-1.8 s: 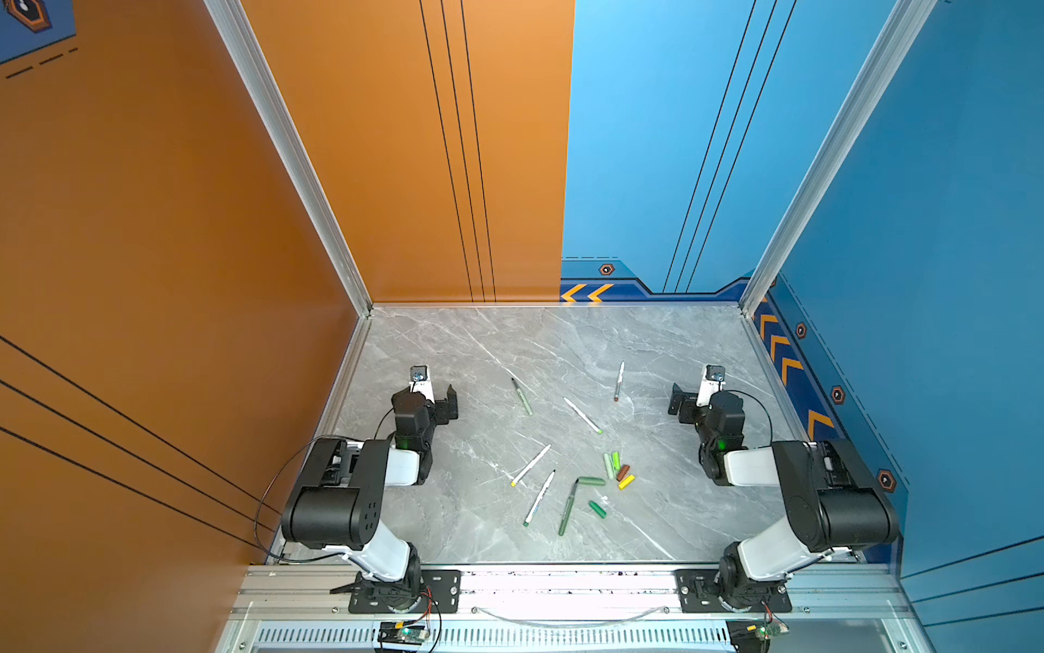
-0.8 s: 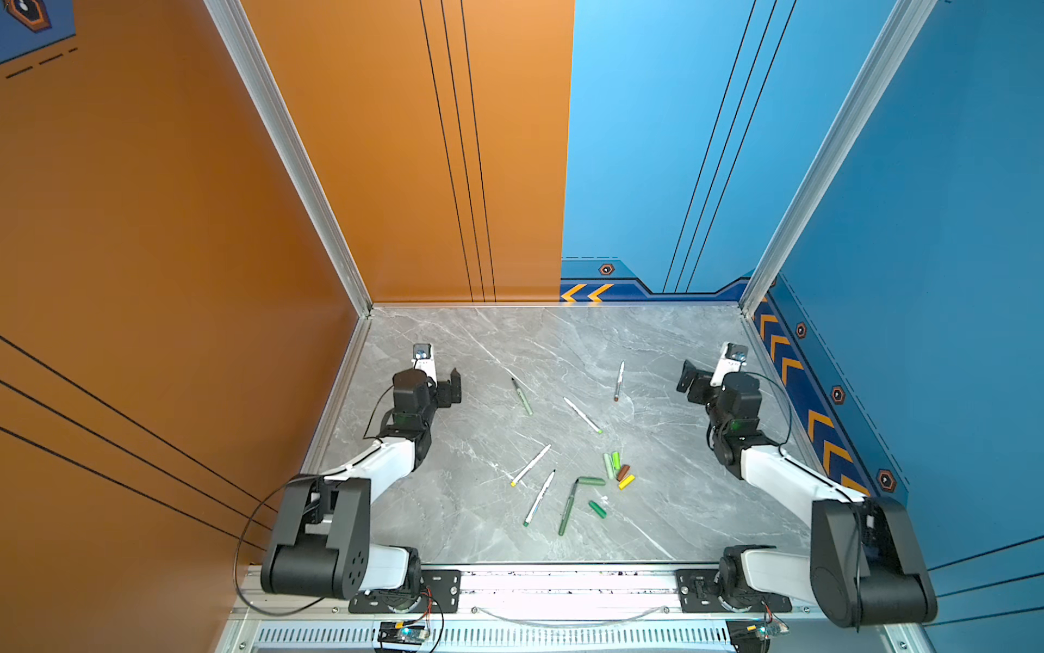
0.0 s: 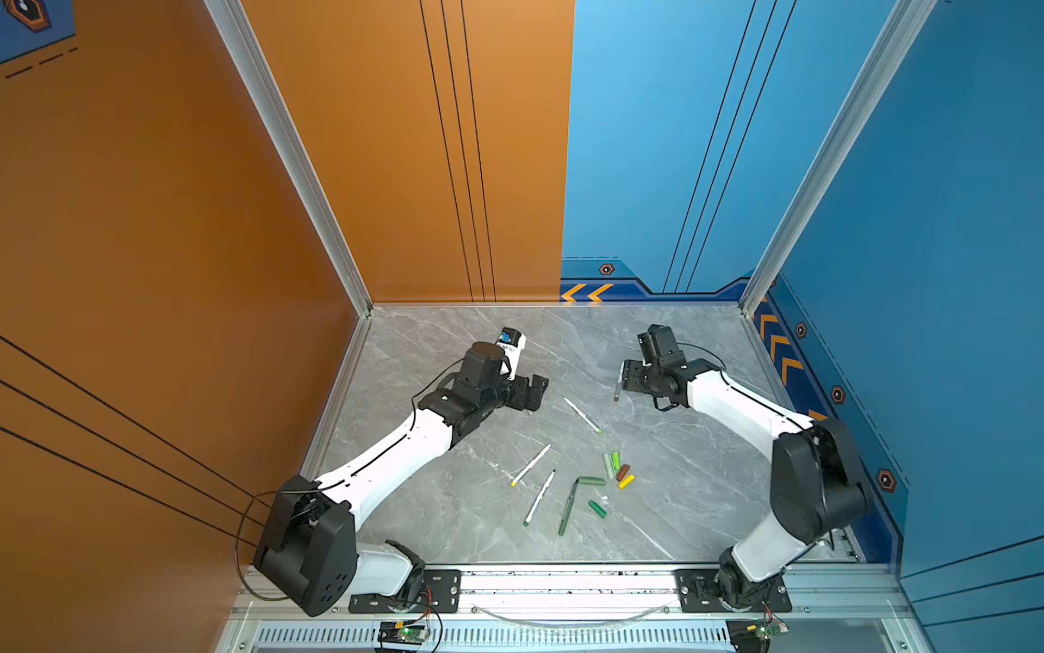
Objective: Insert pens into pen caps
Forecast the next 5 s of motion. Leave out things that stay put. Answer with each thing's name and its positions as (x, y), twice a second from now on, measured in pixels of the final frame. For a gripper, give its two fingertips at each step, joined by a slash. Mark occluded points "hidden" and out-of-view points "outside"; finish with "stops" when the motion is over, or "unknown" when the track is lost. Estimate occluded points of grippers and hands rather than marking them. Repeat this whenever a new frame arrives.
white pen with brown tip: (620, 382) (620, 382) (621, 382) (623, 383) (610, 367) (594, 358) (589, 359) (591, 358) (591, 358) (592, 364) (596, 373)
robot's left gripper: (512, 373)/(547, 383) (533, 391)/(567, 407) (536, 391)/(571, 407) (544, 392)/(579, 409) (569, 397)/(601, 408) (585, 392)/(611, 398) (591, 380)/(609, 383) (595, 378)/(602, 379) (594, 375)/(596, 375) (597, 384)/(599, 385) (596, 387)/(602, 389)
robot's right gripper: (626, 375)/(653, 379) (616, 385)/(637, 387) (617, 380)/(628, 381) (623, 376)/(625, 377) (610, 359)/(612, 360) (592, 357)/(594, 358) stops

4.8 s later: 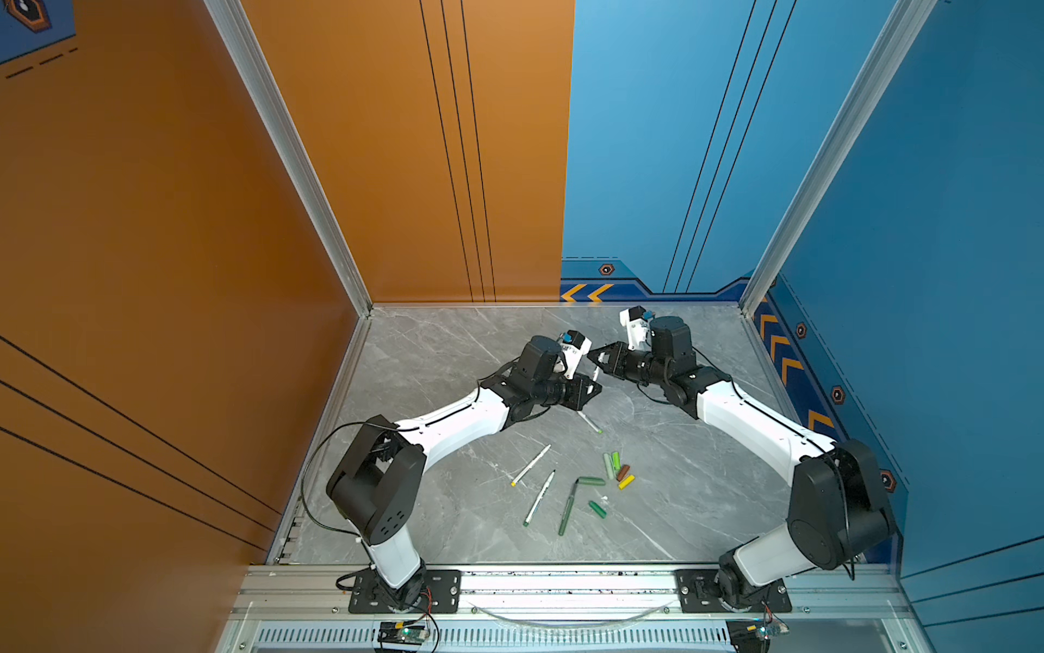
white pen with brown tip: (595, 372) (598, 374) (599, 373) (597, 372) (577, 381) (574, 407) (582, 428) stops
brown pen cap: (623, 472) (623, 472) (623, 472) (623, 472) (623, 472) (623, 472) (623, 472) hidden hidden hidden (636, 418)
robot's left gripper: (598, 389)/(601, 389) (596, 385)/(602, 386) (595, 384)/(603, 386) (598, 384)/(601, 385) (571, 388)/(574, 389) (559, 429)/(562, 430) (573, 445)/(575, 448) stops
robot's right gripper: (590, 354)/(592, 355) (594, 354)/(596, 355) (594, 353)/(595, 354) (593, 352)/(596, 353) (618, 379)/(635, 385) (619, 463)/(636, 467) (622, 469)/(634, 472) (620, 471)/(631, 473) (618, 471)/(628, 472) (621, 471)/(625, 472) (631, 431)/(635, 433)

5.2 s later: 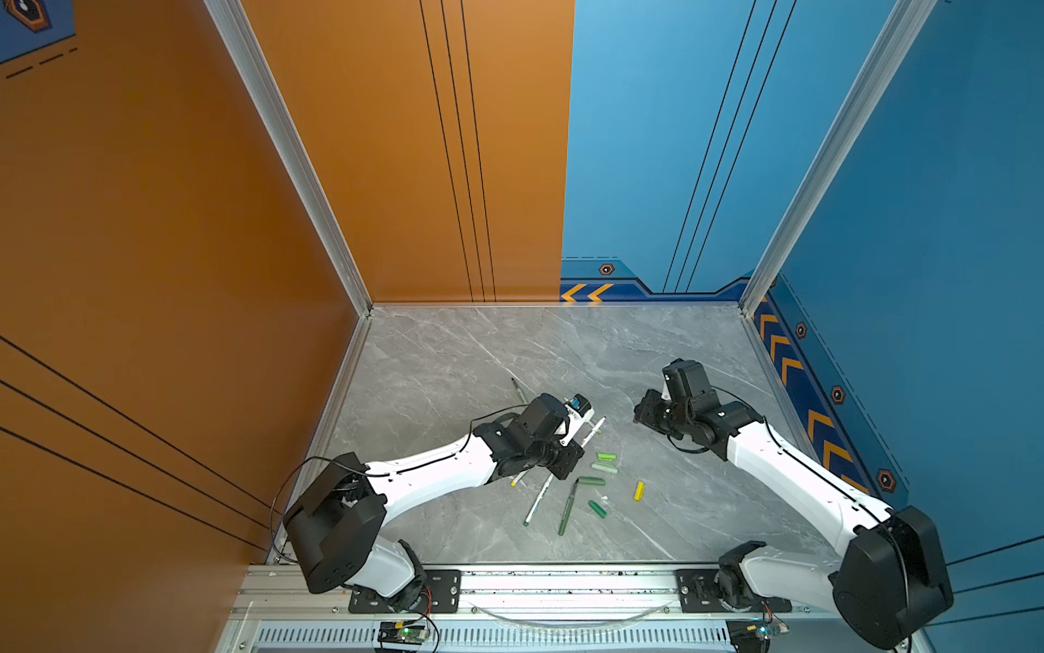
white pen with brown tip: (589, 436) (594, 433) (597, 427) (596, 424) (594, 421) (589, 421) (593, 414) (596, 407) stops
brown pen cap: (636, 418) (619, 402) (613, 401) (609, 399) (605, 397) (600, 397) (606, 388) (612, 379) (616, 377) (618, 385) (617, 389)
robot's left gripper: (580, 453)/(582, 455) (588, 451)/(590, 453) (590, 445)/(592, 447) (590, 441)/(593, 443) (592, 435)/(595, 437) (587, 435)/(590, 436) (585, 429)/(588, 431) (586, 426)/(589, 428) (598, 412)/(601, 414) (603, 418)/(605, 421) (603, 421)/(605, 423)
robot's right gripper: (636, 410)/(639, 412) (615, 393)/(618, 395) (612, 394)/(614, 396) (608, 394)/(610, 396) (604, 390)/(607, 392) (599, 391)/(601, 393) (596, 389)/(598, 391) (593, 390)/(598, 394) (603, 381)/(615, 390) (607, 371)/(622, 379) (613, 378)/(616, 380)

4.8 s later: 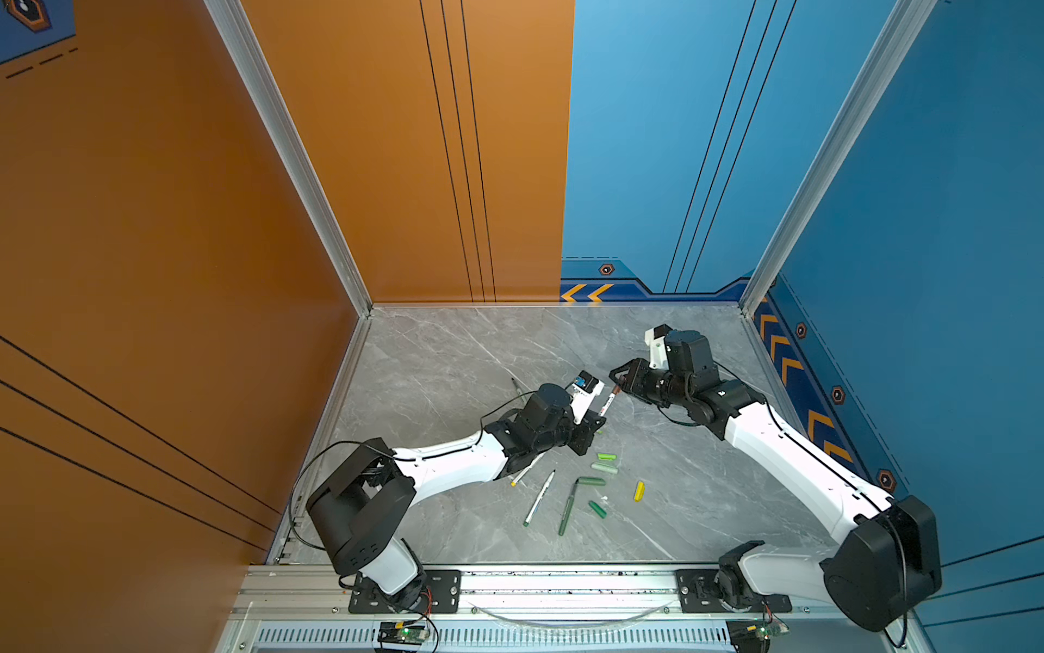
white pen with brown tip: (604, 410) (603, 409) (601, 407) (594, 402) (594, 389) (574, 370) hidden hidden hidden hidden (538, 395)
brown pen cap: (618, 387) (616, 387) (614, 385) (607, 379) (602, 368) (578, 349) hidden hidden hidden hidden (540, 375)
robot's left gripper: (602, 420)/(605, 422) (602, 420)/(605, 423) (602, 412)/(605, 414) (595, 405)/(598, 408) (597, 395)/(600, 397) (573, 386)/(576, 386) (548, 391)/(551, 391) (540, 401)/(544, 401) (534, 401)/(540, 402) (531, 400)/(542, 401) (514, 373)/(528, 372)

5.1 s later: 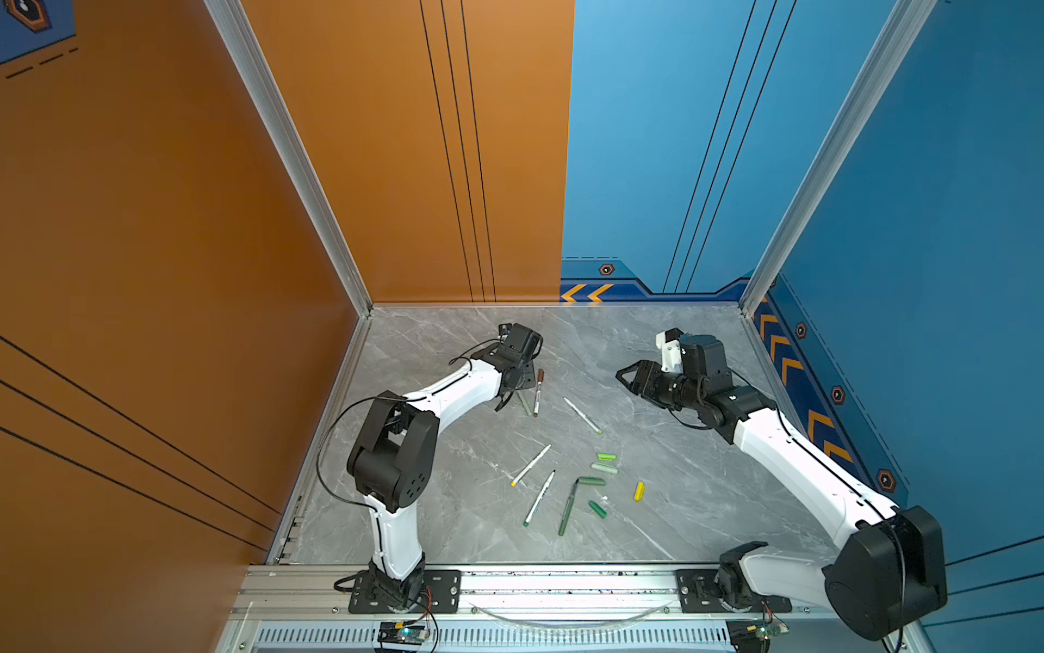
pale green pen: (520, 395) (521, 395) (522, 395) (527, 380) (557, 393) (572, 399) (575, 395) (576, 392) (579, 393) (571, 395) (550, 401)
robot's left gripper: (510, 377)/(523, 376) (515, 394)/(526, 392) (520, 392)/(522, 391) (519, 383)/(521, 383) (567, 386)/(569, 387) (578, 391)/(580, 392) (580, 387)/(582, 387) (579, 383)/(582, 384) (579, 389)/(585, 390) (583, 392)/(586, 393) (538, 409)/(541, 409)
robot's right gripper: (617, 375)/(632, 383) (617, 378)/(632, 387) (617, 380)/(633, 388) (618, 379)/(633, 387) (582, 370)/(598, 377) (581, 363)/(595, 373) (575, 366)/(582, 373) (576, 369)/(577, 371) (578, 370)/(580, 372) (581, 370)/(584, 373) (596, 406)/(613, 409)

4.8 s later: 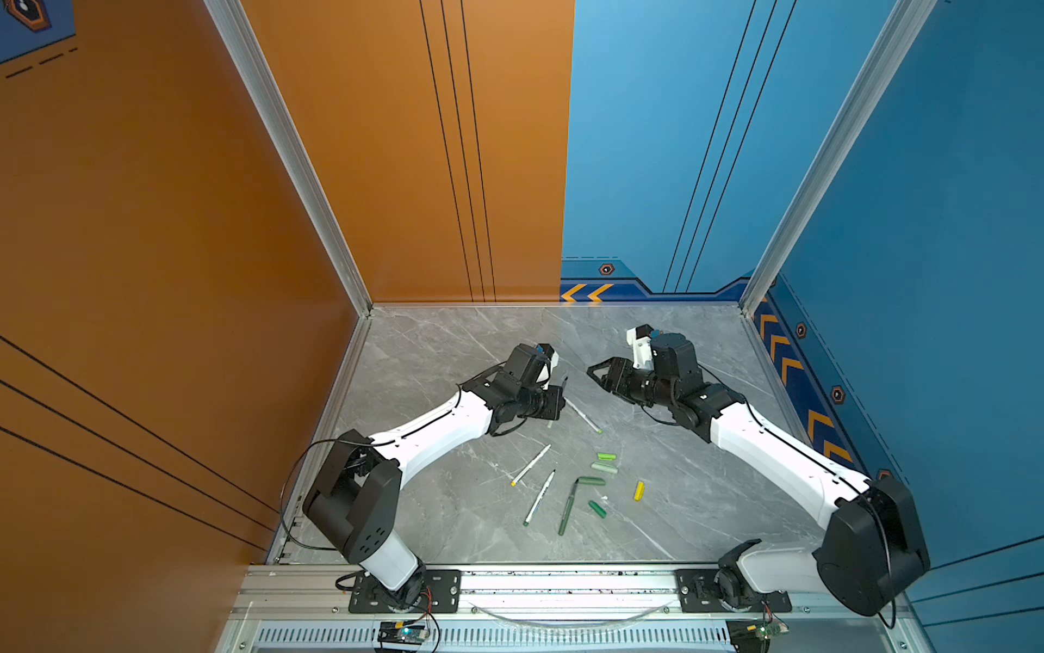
pale green pen: (559, 397) (540, 405) (524, 411) (524, 411) (522, 413) (531, 416) (557, 418) (573, 418) (575, 413) stops
pale green pen cap: (605, 469) hidden hidden hidden hidden hidden hidden (592, 372) stops
robot's left gripper: (560, 403)/(563, 404) (528, 417)/(531, 417) (524, 417)/(527, 417) (523, 418)/(526, 418) (523, 417)/(526, 417) (528, 415)/(531, 415) (570, 431)/(573, 433) (578, 425)/(580, 426) (579, 421)/(582, 422) stops
robot's right gripper: (588, 371)/(602, 379) (597, 448)/(615, 445) (598, 468)/(614, 461) (601, 473)/(611, 468) (599, 471)/(604, 468) (592, 441)/(596, 440) (605, 374)/(609, 376) (590, 378)/(594, 381) stops

